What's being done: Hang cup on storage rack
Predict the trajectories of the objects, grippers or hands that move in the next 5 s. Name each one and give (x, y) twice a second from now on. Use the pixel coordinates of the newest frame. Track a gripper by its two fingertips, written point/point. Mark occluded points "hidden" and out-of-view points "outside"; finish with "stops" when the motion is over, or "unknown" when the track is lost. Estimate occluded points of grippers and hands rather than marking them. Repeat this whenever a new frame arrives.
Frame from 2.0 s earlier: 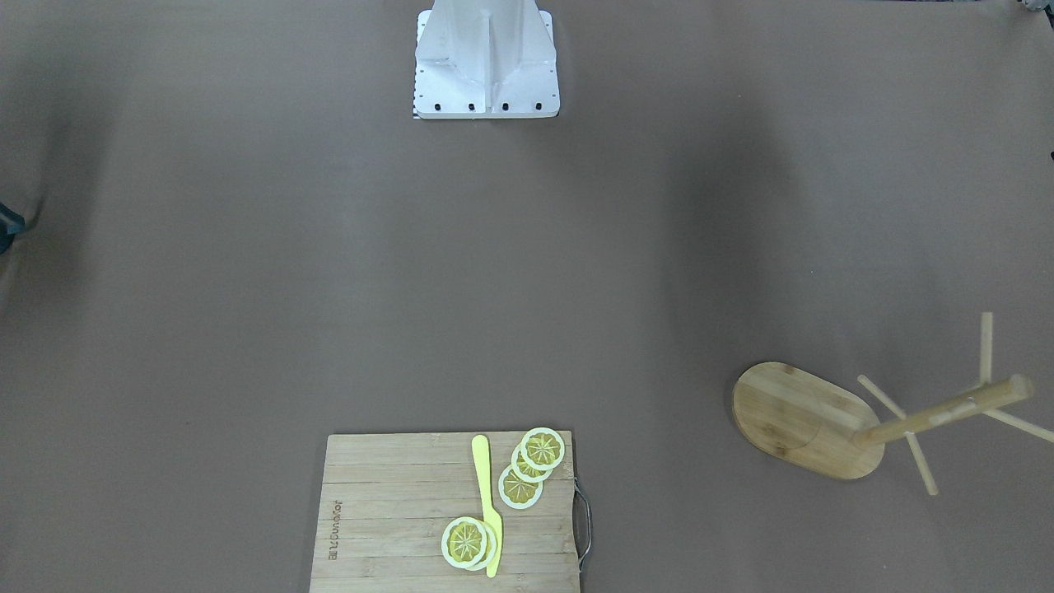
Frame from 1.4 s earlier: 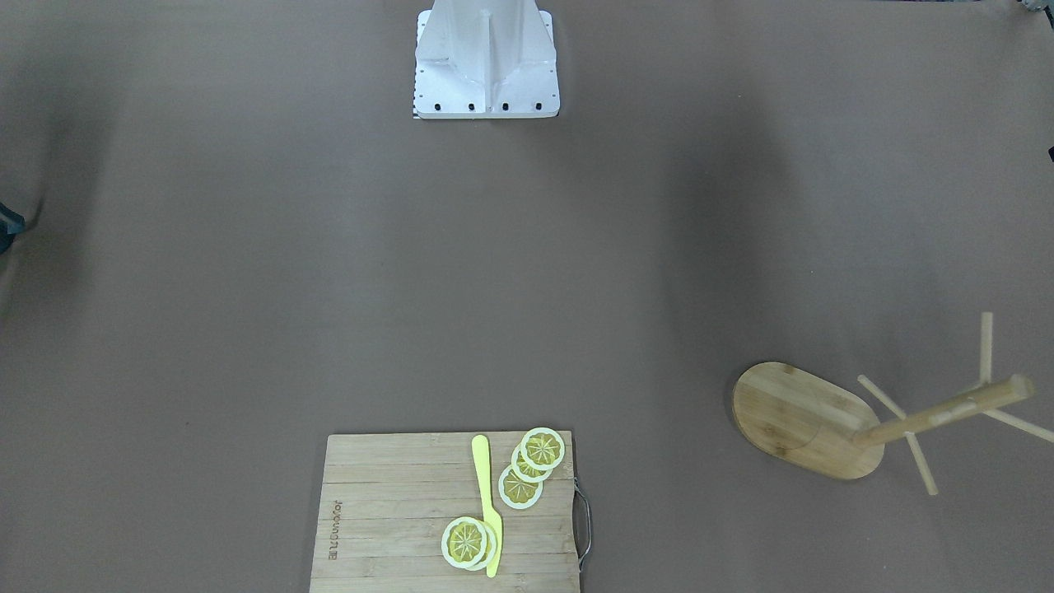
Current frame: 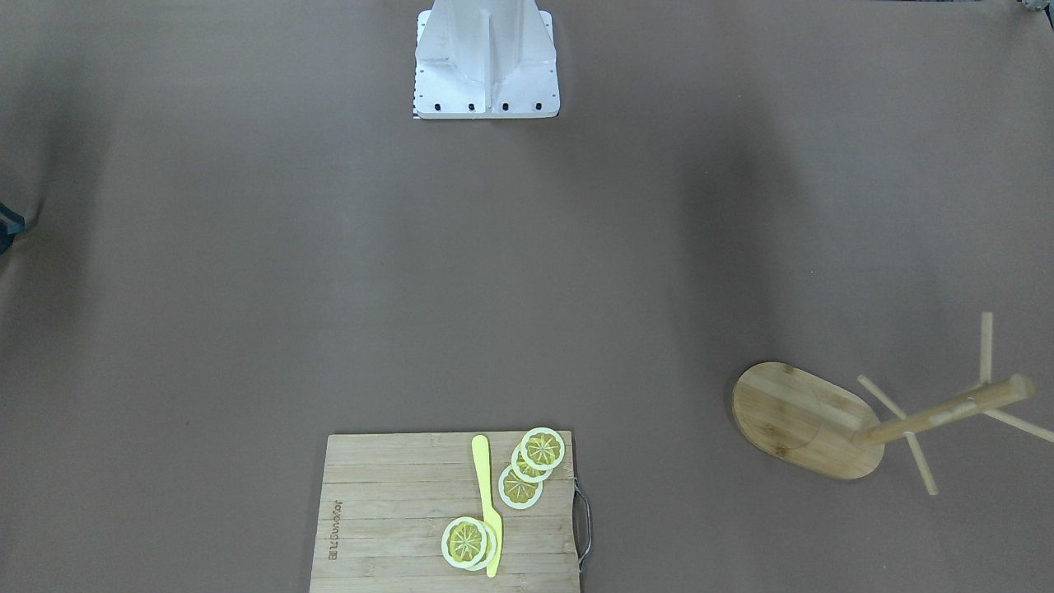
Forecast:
blue mug: (3, 226) (3, 226) (3, 226) (3, 226) (3, 226) (3, 238) (2, 250) (4, 277) (53, 304) (200, 296) (347, 288)
robot's right gripper: outside outside outside outside outside outside outside outside outside (159, 311)/(155, 311) (333, 281)/(330, 279)

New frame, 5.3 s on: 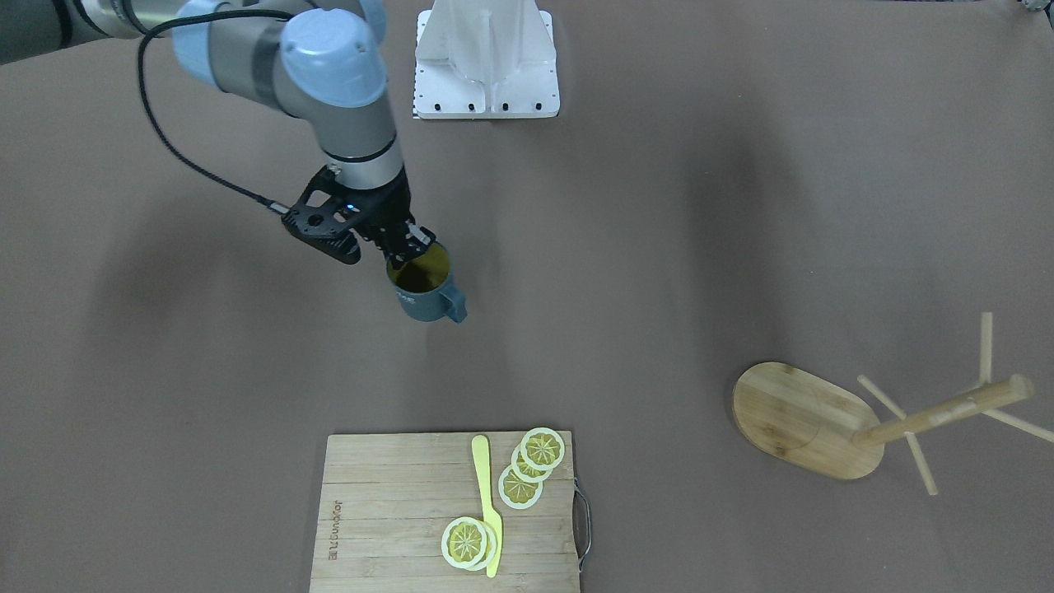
blue mug: (425, 283) (468, 274) (499, 267) stops
robot's left gripper: outside outside outside outside outside outside/(1040, 178) (995, 208)/(936, 166) (859, 239)/(806, 194) (708, 259)/(661, 216) (638, 286)/(598, 250) (586, 304)/(549, 268)
robot's right gripper: (400, 262)/(396, 261) (469, 250)/(466, 248) (479, 245)/(476, 243) (497, 255)/(465, 237) (489, 265)/(433, 240) (356, 278)/(293, 258) (179, 269)/(107, 257) outside outside outside outside

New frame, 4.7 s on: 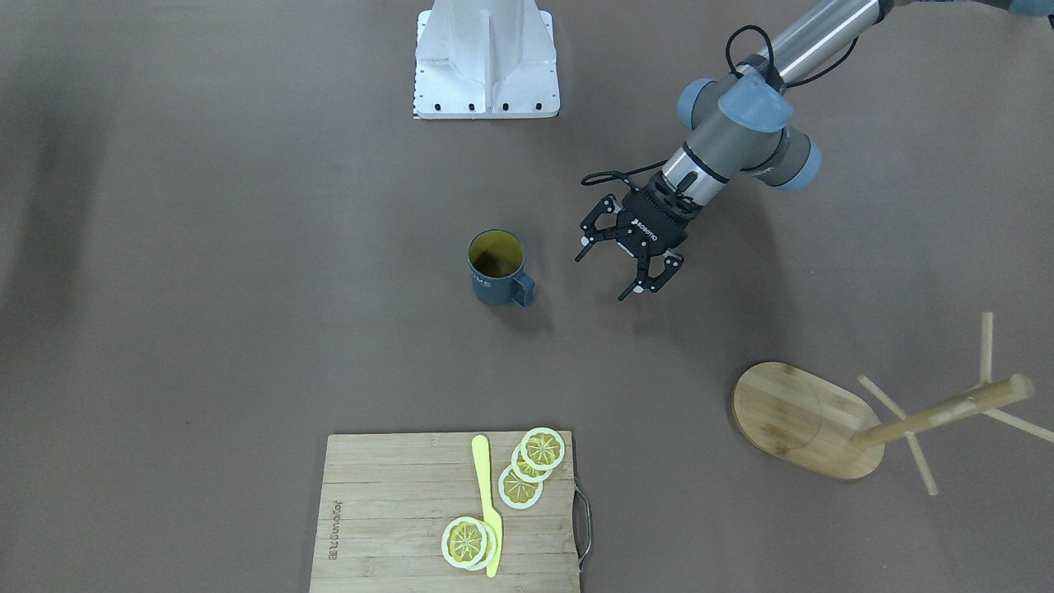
blue mug: (499, 267) (497, 267) (494, 267) (492, 266) (488, 263) (485, 259) (484, 255) (488, 247) (494, 248) (506, 268) (526, 287)
robot's left gripper: (618, 297)/(579, 261) (575, 307)/(539, 270) (556, 315)/(522, 280) (549, 318)/(517, 285) (543, 308)/(513, 273) (526, 294)/(510, 275) (520, 290)/(508, 274) (516, 283)/(510, 276) (513, 280)/(511, 278) (529, 298)/(527, 296) (554, 317)/(552, 315)

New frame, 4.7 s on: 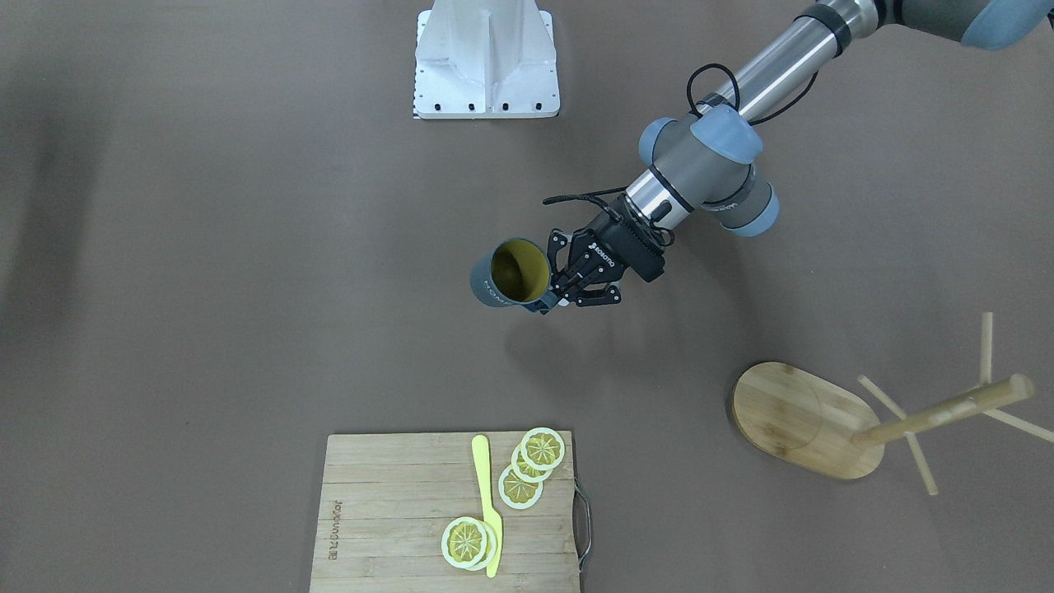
blue mug: (511, 275) (536, 294) (578, 321) (664, 366) (749, 410) (804, 418) (859, 425) (906, 430) (918, 421) (929, 411) (927, 411)
robot's left gripper: (540, 309)/(537, 306) (559, 316)/(556, 315) (574, 318)/(573, 318) (610, 351)/(611, 351) (688, 389)/(691, 390) (754, 407)/(758, 408) (805, 414)/(809, 416) (834, 411)/(839, 412) (848, 409)/(852, 411) (859, 393)/(863, 394) (858, 391)/(862, 392)

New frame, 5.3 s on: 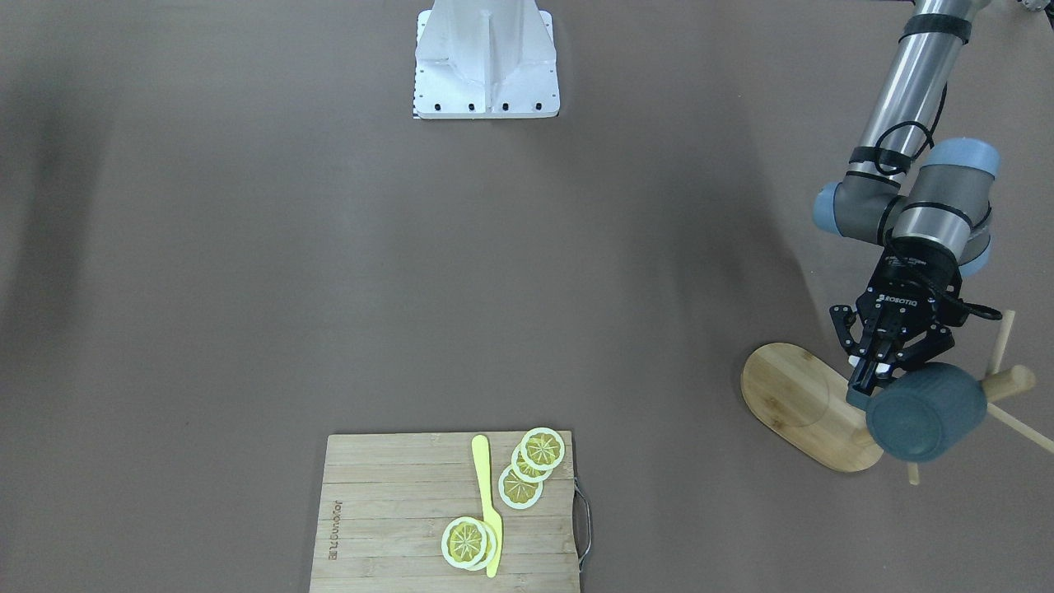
robot's left gripper: (857, 392)/(861, 393) (836, 382)/(883, 396) (822, 365)/(901, 385) (823, 352)/(901, 368) (829, 334)/(908, 348) (831, 306)/(914, 316) (827, 258)/(912, 257) (811, 211)/(872, 184) (821, 202)/(842, 152) (851, 220)/(832, 165) (887, 243)/(841, 197)

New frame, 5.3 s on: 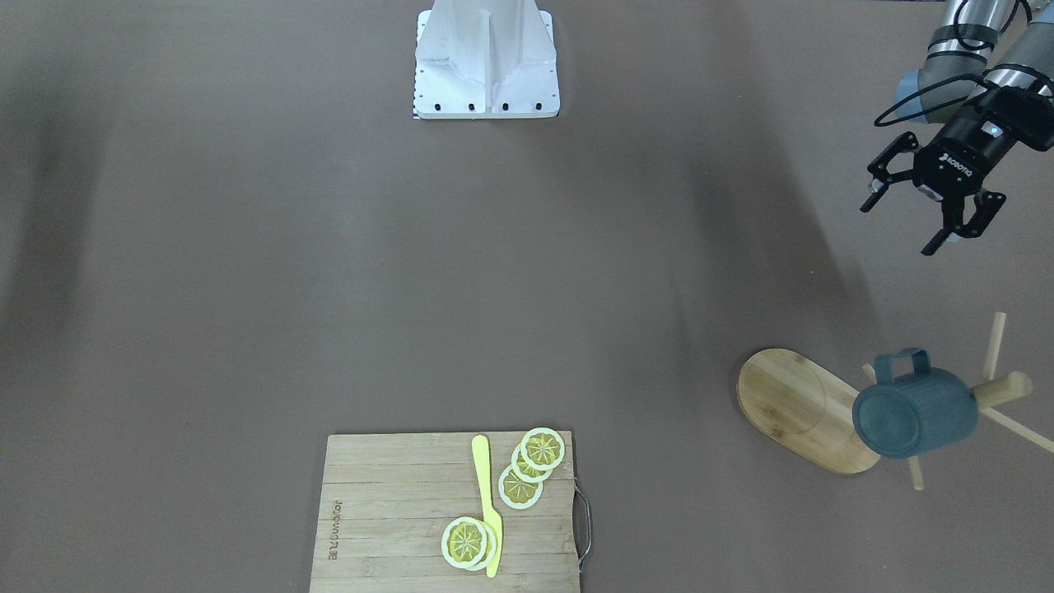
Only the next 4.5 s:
robot's left gripper: (921, 253)/(864, 213) (1008, 275)/(932, 247) outside/(1025, 269) outside outside outside outside outside outside outside

